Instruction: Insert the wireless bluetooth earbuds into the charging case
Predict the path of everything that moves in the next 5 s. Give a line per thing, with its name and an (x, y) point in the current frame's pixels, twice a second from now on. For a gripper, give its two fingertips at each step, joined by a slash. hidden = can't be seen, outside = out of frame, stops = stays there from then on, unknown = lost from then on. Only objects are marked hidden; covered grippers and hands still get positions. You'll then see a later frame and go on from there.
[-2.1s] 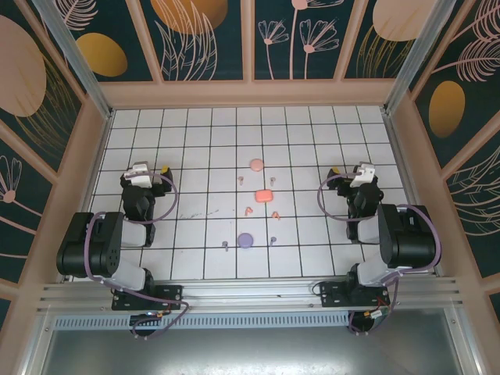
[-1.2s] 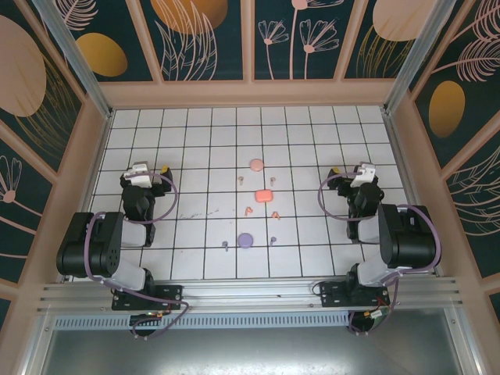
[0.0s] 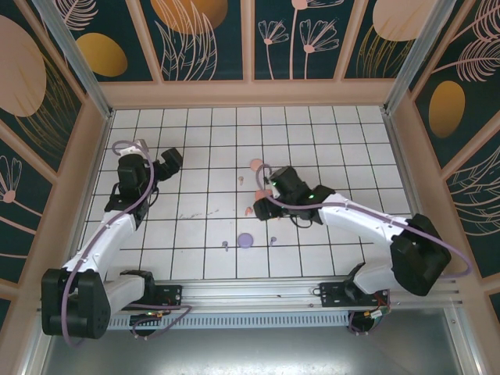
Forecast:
purple charging case: (245, 241) hidden hidden hidden hidden hidden (253, 159) stops
robot's left gripper: (152, 163)/(174, 152) (158, 173)/(179, 162) (155, 175)/(177, 163) (156, 176)/(177, 165) (158, 179)/(176, 165) (173, 183)/(187, 171) (196, 181)/(210, 173) (219, 175)/(231, 174) (233, 163)/(241, 164) (241, 160)/(249, 162) (246, 159)/(252, 160)
robot's right gripper: (260, 208)/(279, 201) (243, 239)/(258, 225) (241, 245)/(255, 231) (242, 244)/(254, 232) (237, 236)/(248, 228) (248, 162)/(259, 165) (247, 150)/(256, 158) (253, 148)/(259, 159) (249, 151)/(255, 161) (247, 152)/(253, 162) (246, 153)/(251, 163)

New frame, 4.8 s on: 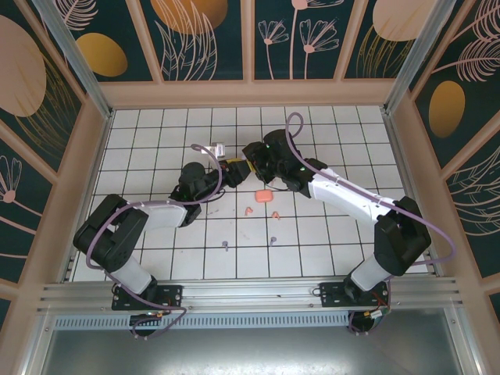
robot's left gripper: (245, 160)/(252, 161) (246, 159)/(251, 160) (245, 158)/(251, 159) (245, 158)/(249, 159) (246, 158)/(249, 159) (246, 162)/(248, 163) (250, 157)/(252, 158) (256, 164)/(257, 165) stops
robot's right gripper: (246, 153)/(252, 163) (246, 152)/(251, 163) (246, 151)/(251, 162) (246, 151)/(252, 162) (246, 150)/(253, 163) (273, 133)/(284, 152) (274, 169)/(291, 171) (265, 168)/(279, 166) (263, 164)/(277, 162) (272, 162)/(286, 163) (269, 165)/(278, 163)

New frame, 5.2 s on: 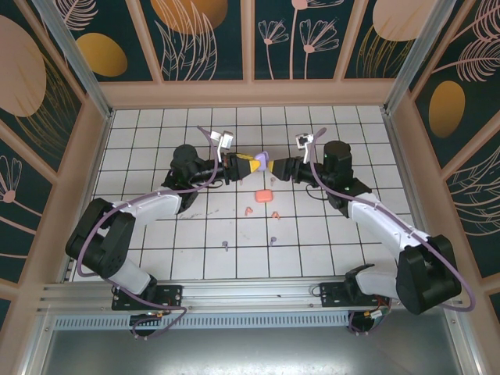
purple charging case: (261, 162) (262, 162) (262, 162) (264, 161) (265, 160) (269, 159) (272, 161) (270, 163) (265, 164) (261, 165) (259, 166)
robot's left gripper: (258, 161)/(259, 163) (259, 162)/(260, 164) (259, 162)/(260, 163) (260, 161)/(261, 162) (261, 160)/(263, 163) (248, 148)/(259, 157) (254, 154)/(262, 163) (259, 159)/(264, 166) (259, 164)/(262, 170) (258, 165)/(262, 171) (259, 168)/(262, 173)
robot's right gripper: (269, 164)/(277, 162) (268, 161)/(274, 161) (267, 162)/(271, 161) (267, 162)/(270, 162) (269, 162)/(269, 162) (276, 157)/(276, 157) (282, 159)/(282, 159) (273, 166)/(273, 166) (267, 166)/(267, 166) stops

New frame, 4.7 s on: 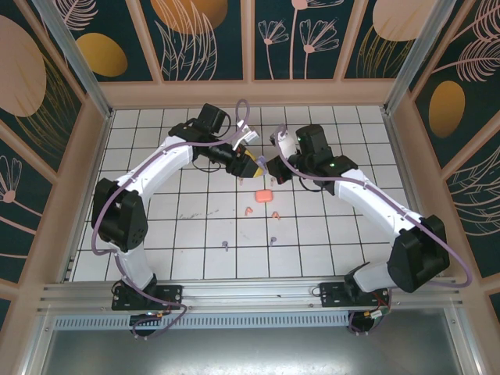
purple charging case: (260, 165) (258, 167) (256, 168) (230, 159) (197, 146) (173, 139) (166, 139) (166, 140) (166, 140) (166, 140) (183, 145)
robot's left gripper: (258, 166)/(262, 172) (259, 169)/(261, 173) (258, 174)/(259, 176) (236, 160)/(239, 163) (201, 149)/(205, 151) (177, 141)/(182, 141) (171, 140)/(176, 140) (171, 141)/(176, 141) (171, 141)/(176, 141) (171, 141)/(176, 141) (178, 142)/(183, 142)
robot's right gripper: (267, 165)/(267, 165) (265, 165)/(265, 165) (263, 167)/(271, 162) (263, 188)/(277, 183) (241, 229)/(256, 225) (222, 238)/(237, 234) (220, 241)/(233, 238) (221, 242)/(232, 240) (222, 243)/(231, 240) (224, 243)/(229, 242) (231, 228)/(236, 227)

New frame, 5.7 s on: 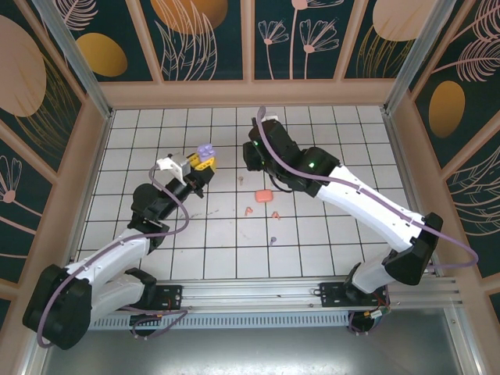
purple charging case: (205, 152) (213, 151) (220, 150) (227, 148) (228, 149) (229, 149) (231, 147) (230, 148) (230, 148) (222, 138) (207, 135)
robot's left gripper: (209, 154)/(213, 158) (226, 154)/(230, 159) (233, 149)/(236, 154) (233, 148)/(237, 153) (234, 148)/(238, 153) (235, 149)/(239, 154) (237, 150)/(241, 155) (238, 149)/(241, 154) (237, 147)/(240, 153) (228, 138)/(232, 142) (209, 137)/(214, 139)
robot's right gripper: (249, 148)/(256, 147) (235, 135)/(241, 133) (233, 139)/(239, 136) (229, 142)/(235, 138) (228, 143)/(233, 139) (226, 148)/(231, 144) (225, 152)/(230, 149) (229, 139)/(234, 137) (229, 136)/(233, 134) (255, 141)/(258, 139) (260, 201)/(264, 201)

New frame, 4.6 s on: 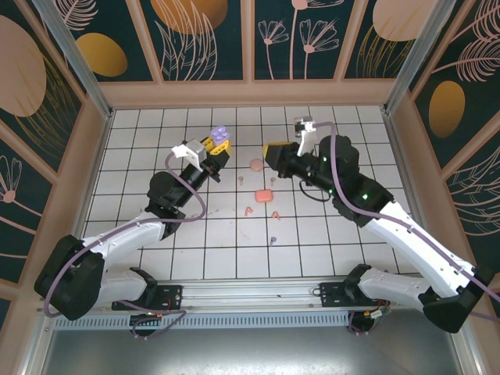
purple charging case: (220, 135) (204, 134) (201, 137) (198, 139) (197, 140) (197, 140) (197, 140) (197, 140) (197, 140) (198, 140) (202, 141)
robot's left gripper: (223, 137)/(228, 141) (208, 137)/(213, 139) (202, 140)/(207, 142) (201, 141)/(206, 143) (201, 141)/(206, 143) (201, 141)/(206, 143) (201, 141)/(207, 143) (201, 141)/(207, 143) (201, 141)/(207, 143) (202, 141)/(207, 143) (206, 144)/(211, 146)
robot's right gripper: (264, 147)/(268, 146) (256, 211)/(260, 211) (249, 231)/(253, 231) (247, 235)/(254, 234) (244, 234)/(255, 234) (245, 234)/(256, 234) (246, 237)/(255, 238) (247, 236)/(252, 236) (251, 238)/(256, 237) (252, 236)/(256, 234) (249, 193)/(255, 192)

